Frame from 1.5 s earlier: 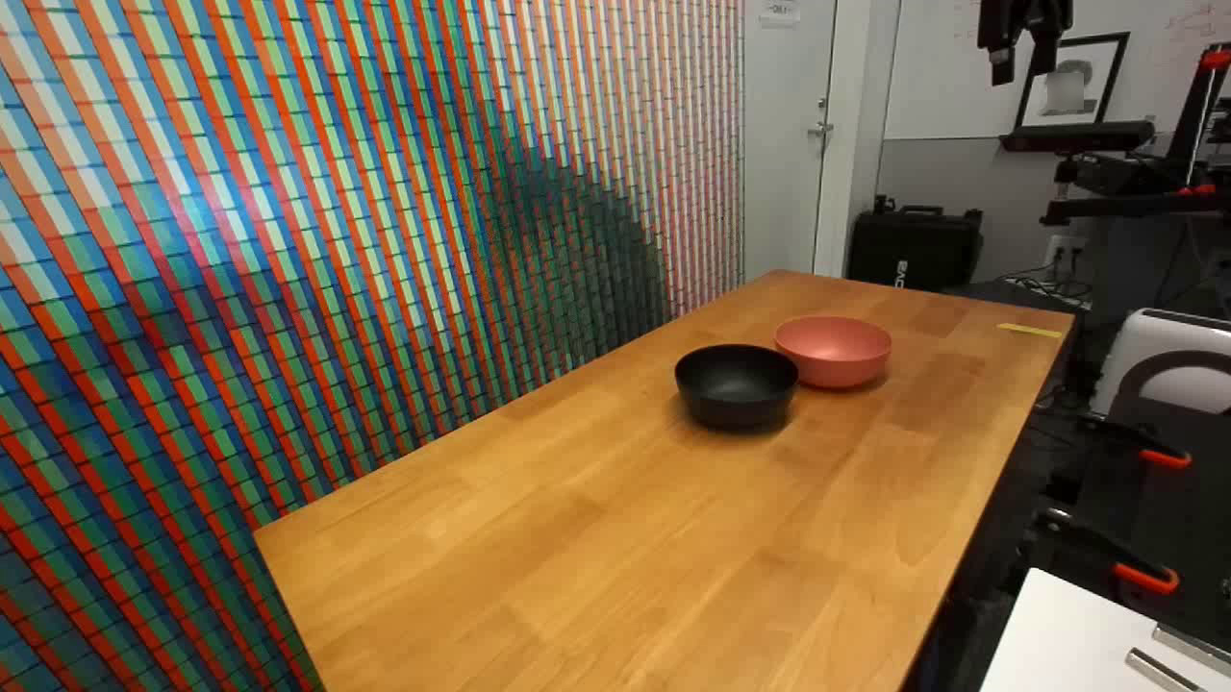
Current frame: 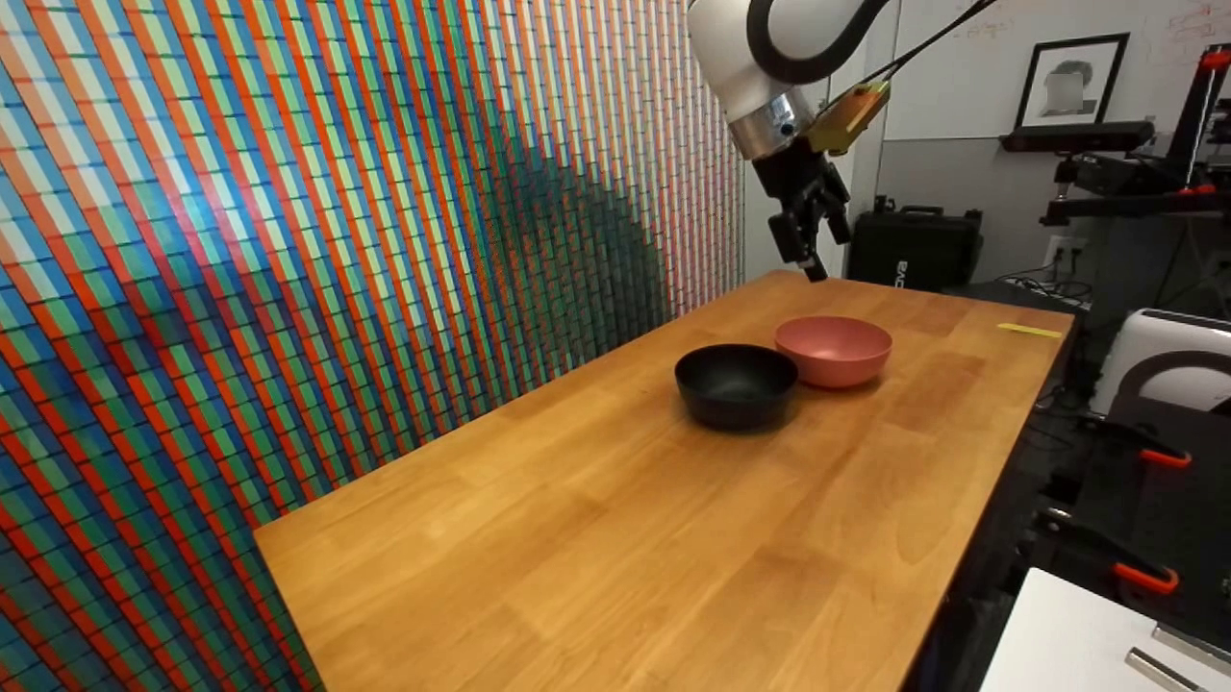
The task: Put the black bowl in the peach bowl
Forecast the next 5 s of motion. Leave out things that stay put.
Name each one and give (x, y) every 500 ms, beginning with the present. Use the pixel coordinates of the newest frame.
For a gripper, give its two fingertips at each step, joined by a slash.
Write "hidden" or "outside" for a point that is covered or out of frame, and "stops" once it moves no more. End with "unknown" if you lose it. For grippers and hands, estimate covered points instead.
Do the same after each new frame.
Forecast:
black bowl: (737, 386) (737, 386) (737, 386) (737, 386) (737, 386) (737, 386) (737, 386) (736, 383) (731, 383) (712, 378) (694, 351)
gripper: (845, 241)/(821, 277) (821, 292)/(795, 337) (806, 293)/(775, 339) (805, 318)/(765, 359) (792, 350)/(744, 382) (789, 357)/(739, 385) (802, 371)/(761, 394) (790, 386)/(778, 393) (784, 389)/(782, 390) (767, 377)/(765, 377) (746, 344)/(744, 345)

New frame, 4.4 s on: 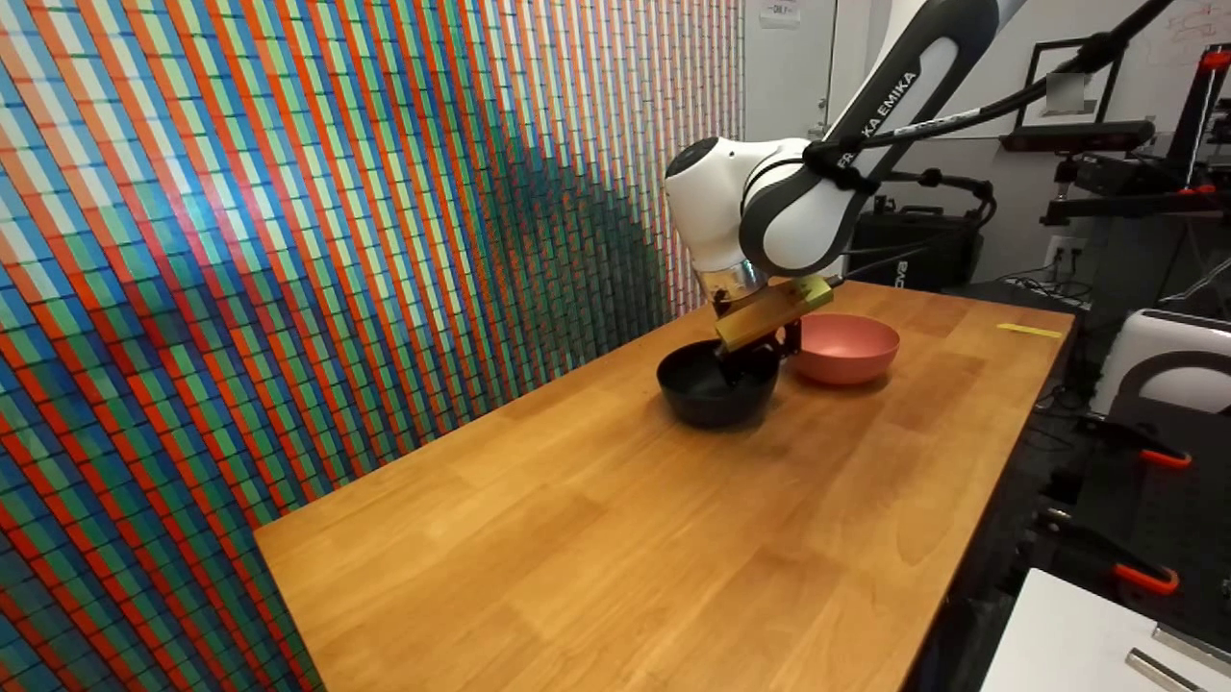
black bowl: (717, 383) (694, 360) (694, 313) (763, 306) (832, 299) (856, 293) (854, 327) stops
gripper: (772, 381)/(770, 381) (750, 352)/(747, 353) (752, 312)/(749, 313) (841, 290)/(838, 291) (908, 287)/(905, 288) (920, 292)/(918, 293) (913, 294)/(895, 299) (922, 286)/(868, 299) (879, 266)/(817, 283) (811, 238)/(759, 259) (776, 215)/(738, 236)

